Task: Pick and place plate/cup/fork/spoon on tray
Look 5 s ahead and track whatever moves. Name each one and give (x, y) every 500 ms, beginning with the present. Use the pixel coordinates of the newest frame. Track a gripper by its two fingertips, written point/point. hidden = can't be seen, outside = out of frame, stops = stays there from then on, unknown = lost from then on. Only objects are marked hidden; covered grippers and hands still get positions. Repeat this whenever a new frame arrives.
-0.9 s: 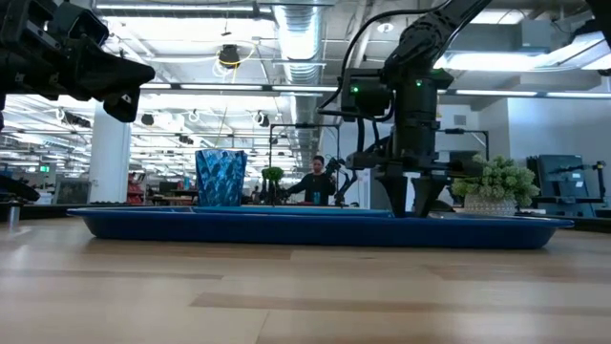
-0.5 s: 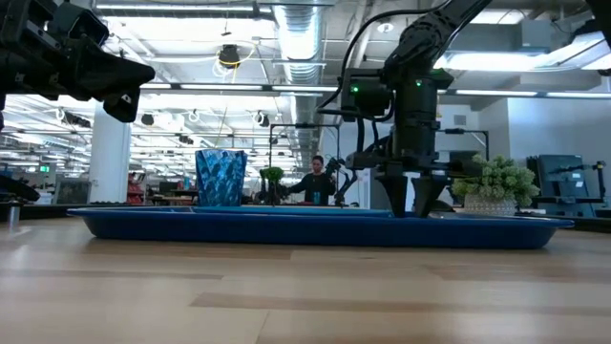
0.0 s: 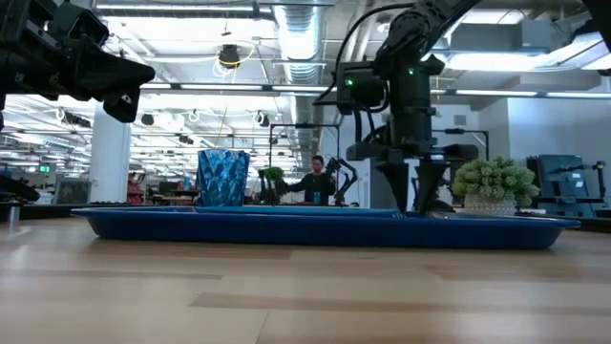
robot's left gripper: (153, 75)/(153, 75) (153, 76)/(153, 76) (153, 80)/(153, 80) (155, 87)/(155, 87) (156, 90)/(156, 90) (157, 91)/(157, 91) (163, 88)/(163, 88) (170, 92)/(170, 92) (170, 95)/(170, 95) (166, 85)/(166, 85) (168, 92)/(168, 92)
robot's right gripper: (403, 216)/(423, 215) (412, 194)/(416, 194) (462, 151)/(462, 152) (584, 210)/(584, 210) (569, 234)/(569, 234) (580, 205)/(579, 205) (390, 126)/(390, 126) (428, 98)/(428, 99) (473, 85)/(473, 85) (471, 98)/(471, 98) (468, 108)/(467, 110)

